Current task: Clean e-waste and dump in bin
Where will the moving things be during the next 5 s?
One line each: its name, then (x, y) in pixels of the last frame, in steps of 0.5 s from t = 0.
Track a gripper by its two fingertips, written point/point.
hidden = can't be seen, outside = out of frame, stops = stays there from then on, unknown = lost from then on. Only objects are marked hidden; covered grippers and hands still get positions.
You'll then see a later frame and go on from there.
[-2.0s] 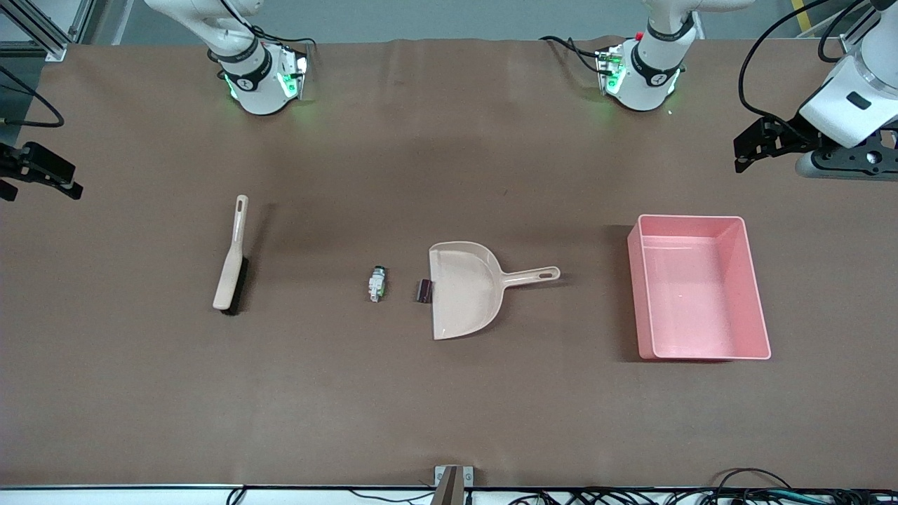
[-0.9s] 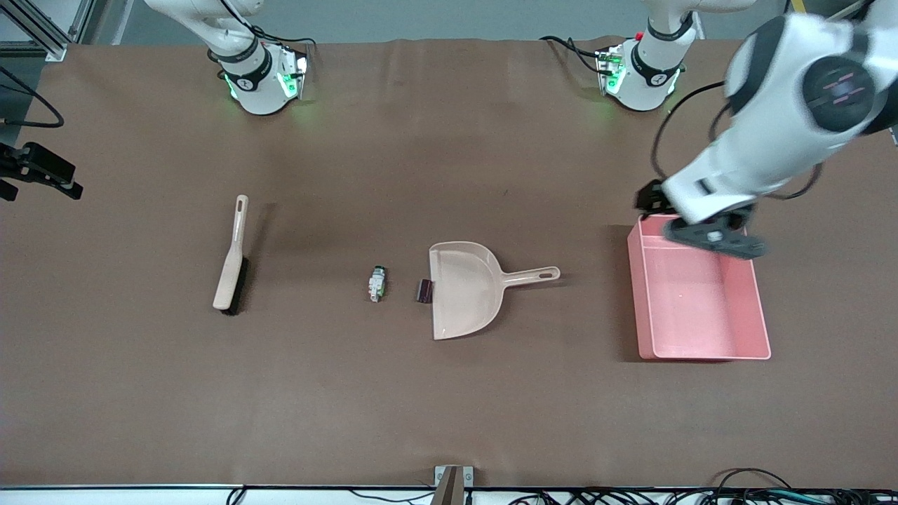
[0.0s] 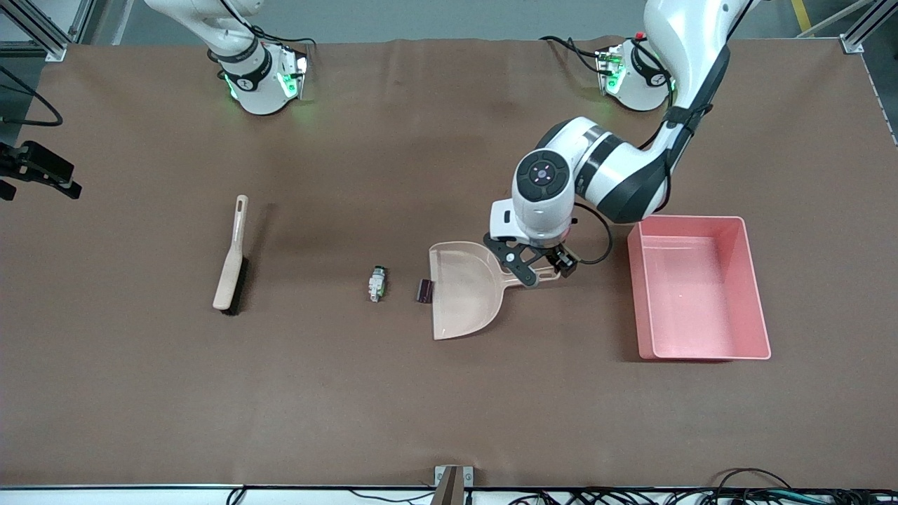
beige hand brush: (233, 261) (233, 261) (233, 261) (233, 261) (233, 261) (233, 261) (233, 261) (233, 261) (232, 260) (239, 258) (288, 261)
robot's left gripper: (530, 244)/(556, 269) (520, 248)/(539, 274) (517, 254)/(533, 281) (516, 260)/(529, 286) (510, 260)/(521, 285) (510, 264)/(518, 288) (509, 269)/(514, 290) (510, 275)/(512, 287) stops
robot's right gripper: (16, 195)/(76, 194) (2, 170)/(65, 168) (46, 199)/(102, 196) (77, 208)/(129, 204) (140, 233)/(182, 230) (189, 245)/(227, 242) (203, 252)/(239, 249) (214, 262)/(248, 260) (225, 261)/(243, 261) (230, 259)/(245, 259) (280, 264)/(296, 265)

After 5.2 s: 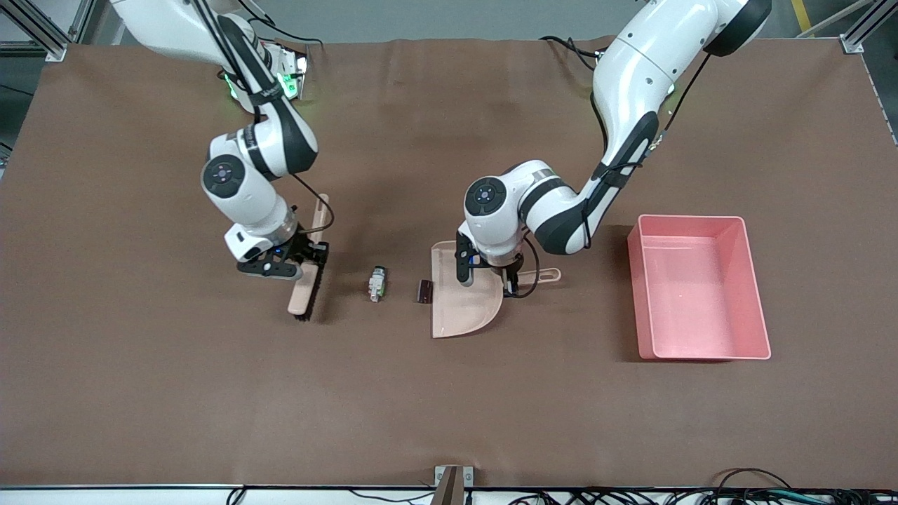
beige hand brush: (310, 262) (347, 269) (377, 268) (399, 266) (419, 263) (435, 257) (416, 257) (357, 261) (299, 265) (242, 266) (222, 265)
beige dustpan: (477, 286) (474, 282) (474, 282) (474, 282) (474, 282) (474, 282) (474, 284) (475, 289) (476, 294) (467, 301) (464, 307)
small white-green electronic part: (377, 283) (377, 283) (391, 285) (410, 286) (430, 284) (447, 281) (450, 283) (450, 288) (450, 292) (442, 299) (439, 306)
dark cylindrical capacitor: (425, 290) (424, 290) (424, 290) (431, 290) (449, 291) (477, 293) (487, 295) (482, 300) (477, 304) (480, 312) (479, 318)
robot's left gripper: (512, 278)/(513, 290) (510, 275)/(510, 288) (510, 275)/(510, 288) (510, 275)/(510, 288) (510, 275)/(510, 288) (510, 275)/(510, 288) (510, 275)/(510, 288) (514, 278)/(514, 290) (511, 286)/(512, 299) (502, 292)/(505, 304) (499, 297)/(502, 309)
robot's right gripper: (304, 264)/(320, 265) (340, 270)/(356, 270) (374, 269)/(389, 268) (399, 266)/(414, 266) (411, 263)/(426, 262) (431, 257)/(446, 255) (431, 254)/(446, 253) (395, 253)/(411, 252) (294, 264)/(311, 264) (235, 265)/(251, 267) (211, 262)/(226, 263)

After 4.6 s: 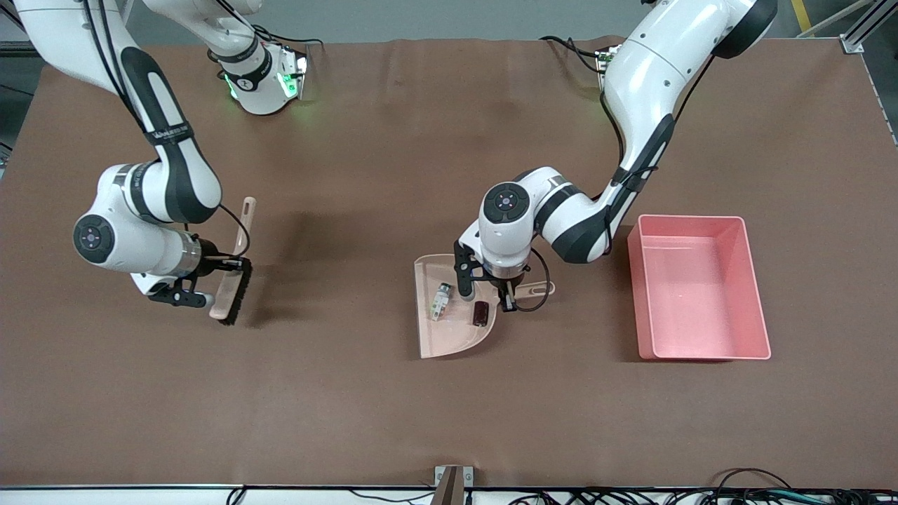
beige hand brush: (236, 267) (220, 265) stops
beige dustpan: (466, 302) (464, 307) (476, 316) (540, 333) (632, 337) (714, 326) (721, 321) (720, 316) (734, 305) (751, 292) (759, 284)
small white-green electronic part: (441, 300) (439, 307) (450, 317) (514, 334) (605, 336) (687, 321) (695, 315) (696, 311) (709, 300) (724, 289) (726, 280)
dark cylindrical capacitor: (480, 313) (479, 318) (493, 326) (563, 338) (656, 339) (735, 328) (742, 323) (741, 319) (744, 309) (747, 297) (742, 289)
robot's left gripper: (502, 292)/(504, 305) (499, 297)/(502, 310) (504, 303)/(507, 317) (587, 313)/(594, 327) (679, 311)/(689, 326) (762, 303)/(772, 318) (764, 298)/(773, 313) (766, 295)/(774, 311) (767, 294)/(774, 309) (799, 282)/(804, 297) (810, 275)/(813, 290)
robot's right gripper: (231, 264)/(247, 266) (210, 261)/(224, 262) (207, 262)/(221, 262) (203, 262)/(222, 262) (184, 267)/(215, 268) (151, 271)/(187, 273) (87, 249)/(128, 250) (33, 198)/(82, 198) (20, 186)/(72, 185) (15, 176)/(69, 174) (12, 176)/(68, 174)

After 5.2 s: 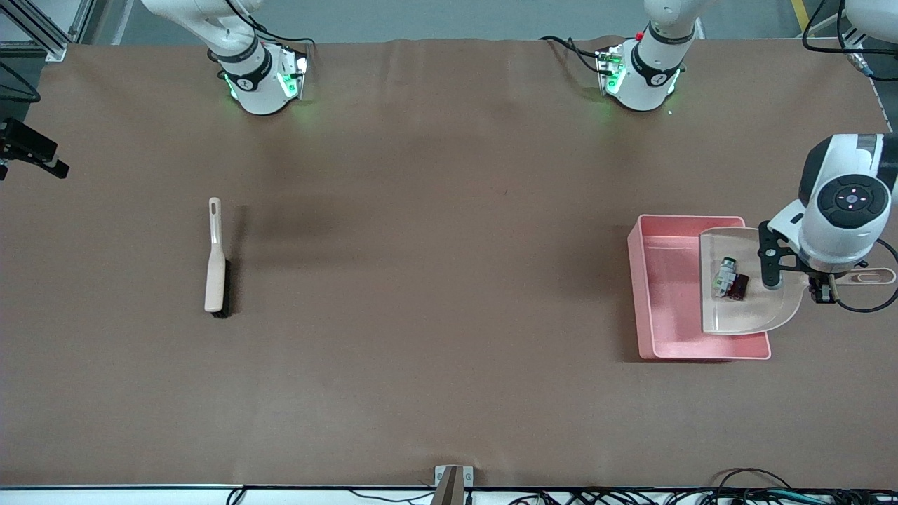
beige dustpan: (762, 281) (755, 289) (749, 298) (673, 288) (585, 276) (532, 269) (523, 267) (515, 267) (507, 268) stops
small white-green electronic part: (725, 276) (691, 274) (656, 272) stops
robot's left gripper: (814, 275)/(816, 291) (824, 275)/(825, 290) (819, 288)/(822, 304) (705, 285)/(709, 301) (598, 264)/(601, 278) (564, 256)/(565, 270) (558, 259)/(558, 272) (555, 265)/(556, 277) (543, 261)/(544, 273) (542, 264)/(541, 276) (545, 259)/(545, 290)
robot's right gripper: (7, 175)/(65, 173) (4, 174)/(62, 173) outside/(52, 171) outside/(48, 172) stops

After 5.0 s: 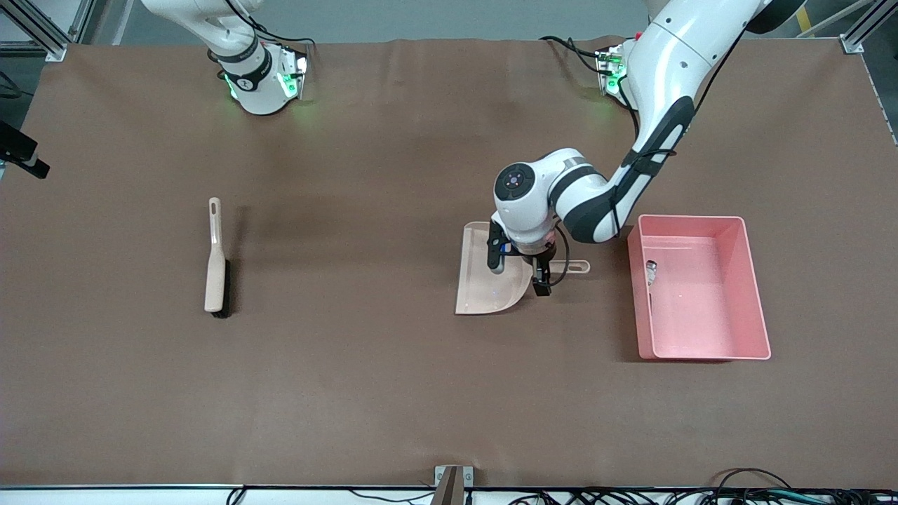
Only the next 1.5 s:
robot's left gripper: (545, 259)/(546, 290) (567, 268)/(584, 303) (667, 262)/(714, 292) (751, 230)/(809, 246)

